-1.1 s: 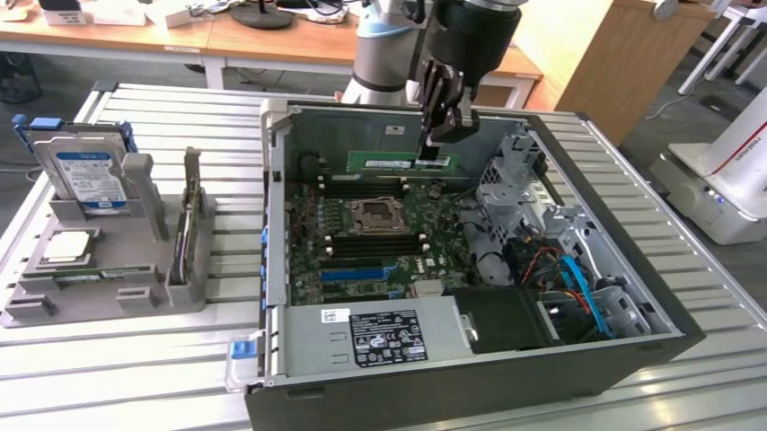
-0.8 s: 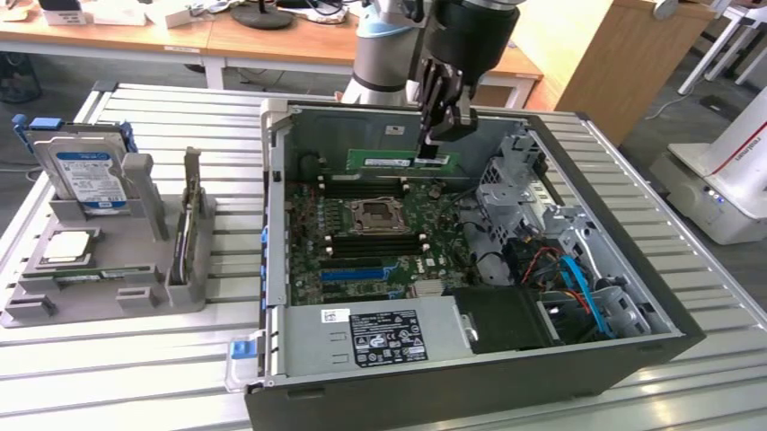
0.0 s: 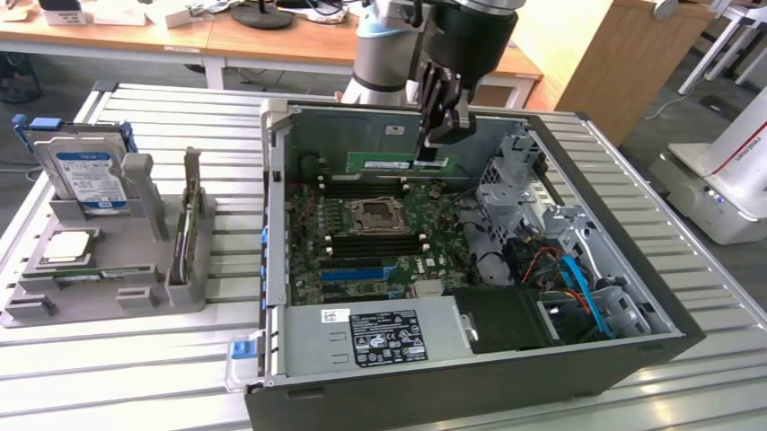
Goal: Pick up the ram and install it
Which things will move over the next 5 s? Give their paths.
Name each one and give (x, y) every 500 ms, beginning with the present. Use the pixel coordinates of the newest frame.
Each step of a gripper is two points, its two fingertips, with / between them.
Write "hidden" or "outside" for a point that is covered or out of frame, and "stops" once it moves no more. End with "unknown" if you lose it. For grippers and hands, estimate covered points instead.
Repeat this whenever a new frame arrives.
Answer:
green RAM stick: (401, 165) (402, 166) (403, 166) (404, 167) (405, 167) (405, 168) (404, 171) (402, 175) (400, 180) (398, 184) (397, 186)
black robot gripper: (425, 162)/(425, 157) (426, 162)/(426, 157) (427, 163)/(427, 158) (427, 163)/(427, 159) (428, 164)/(428, 159) (428, 165)/(428, 161) (427, 168)/(427, 163) (426, 173)/(426, 168) (424, 177)/(424, 173) (422, 182)/(422, 177) (421, 184)/(421, 179)

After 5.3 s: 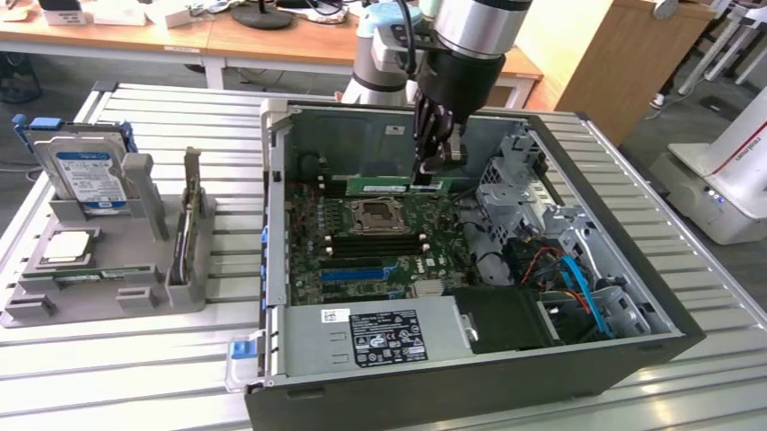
green RAM stick: (397, 187) (396, 190) (394, 193) (393, 196) (392, 199) (391, 201) (389, 204) (389, 208) stops
black robot gripper: (421, 186)/(421, 181) (419, 189)/(419, 184) (418, 192)/(418, 187) (417, 195)/(417, 190) (415, 198)/(415, 193) (414, 200)/(414, 195) (413, 203)/(413, 198) (413, 207)/(413, 202) (412, 210)/(412, 205) stops

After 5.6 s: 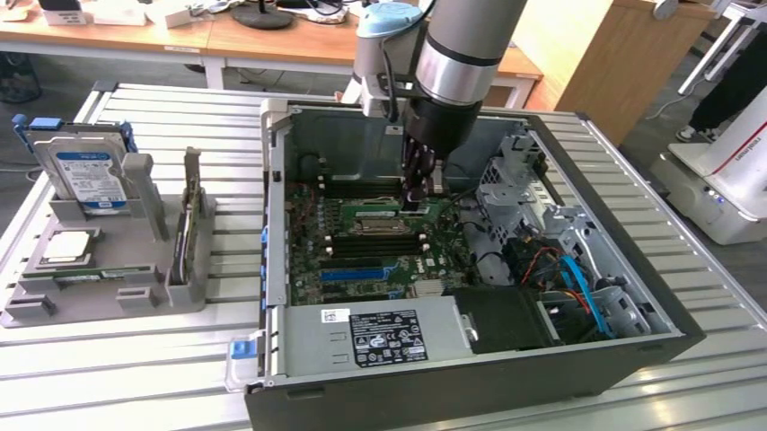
green RAM stick: (388, 213) (388, 214) (387, 215) (386, 218) (385, 220) (385, 221) (385, 221) (384, 224) stops
black robot gripper: (410, 212)/(410, 207) (410, 213)/(410, 208) (409, 214)/(409, 209) (407, 217)/(407, 212) (407, 218)/(407, 214) (407, 220)/(407, 215) (406, 220)/(406, 215) (406, 222)/(406, 218) stops

